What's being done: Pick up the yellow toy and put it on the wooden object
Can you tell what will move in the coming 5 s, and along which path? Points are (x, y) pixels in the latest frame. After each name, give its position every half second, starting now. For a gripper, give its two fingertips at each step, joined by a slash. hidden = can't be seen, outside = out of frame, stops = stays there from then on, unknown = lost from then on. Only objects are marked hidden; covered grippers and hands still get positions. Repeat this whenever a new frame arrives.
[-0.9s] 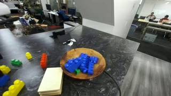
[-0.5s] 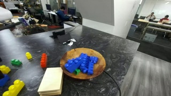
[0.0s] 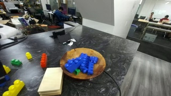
long yellow toy block: (14, 89) (14, 89) (14, 89) (14, 89) (14, 89) (14, 89) (14, 89) (13, 90) (12, 87) (19, 80) (32, 76)
gripper: (3, 82)/outside (2, 81)/outside (6, 79)/outside (6, 80)/outside (7, 80)/outside (11, 85)/outside (13, 91)/outside (11, 94)/outside (10, 91)/(4, 89) (17, 85)/(12, 83) (31, 75)/(28, 72)

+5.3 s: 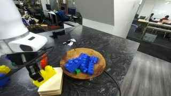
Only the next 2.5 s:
long yellow toy block: (44, 76) (43, 78) (43, 79) (44, 80) stops
gripper: (41, 80)/(39, 76) (43, 84)/(41, 79) (42, 83)/(39, 80) (44, 84)/(39, 81) (45, 82)/(35, 75) (40, 77)/(29, 69)

